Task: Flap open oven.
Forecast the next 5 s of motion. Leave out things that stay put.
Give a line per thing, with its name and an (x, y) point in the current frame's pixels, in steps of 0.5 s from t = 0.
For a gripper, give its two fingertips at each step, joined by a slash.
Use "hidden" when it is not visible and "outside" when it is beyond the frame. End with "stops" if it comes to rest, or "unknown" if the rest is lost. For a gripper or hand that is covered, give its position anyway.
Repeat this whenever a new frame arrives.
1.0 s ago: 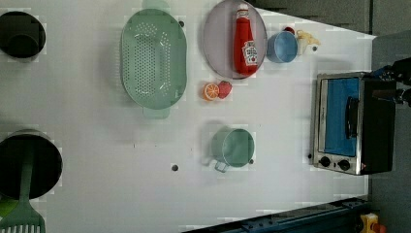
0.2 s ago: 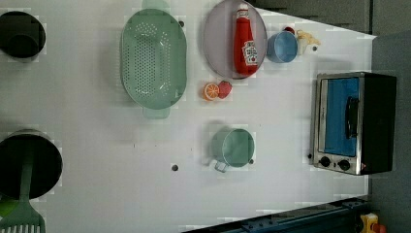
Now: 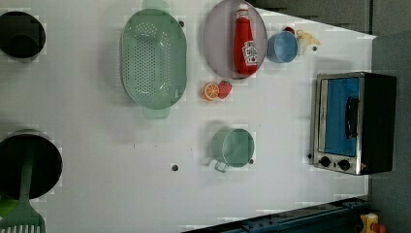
blue oven door with black handle: (340, 117) (340, 117) (340, 117) (340, 117) (340, 117) (340, 117) (340, 117) (339, 117) (336, 116) (329, 116) (313, 115)
robot gripper: outside (386, 145)/(383, 140) (385, 138)/(382, 133) (380, 131)/(378, 127) (370, 129)/(368, 126) (363, 128)/(361, 125) (356, 126)/(353, 123) (352, 123)/(347, 121) (341, 119)/(336, 118) (325, 116)/(320, 115) (299, 117)/(294, 117)

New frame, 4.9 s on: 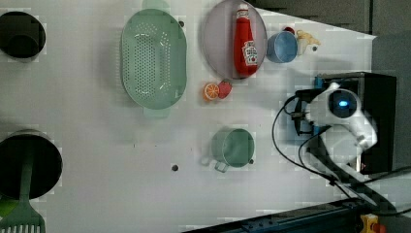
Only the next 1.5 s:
blue oven door with black handle: (315, 115) (306, 115) stops
robot gripper: (302, 116)/(296, 116) (292, 117)/(287, 117) (300, 109)/(294, 108) (308, 101)/(302, 100)

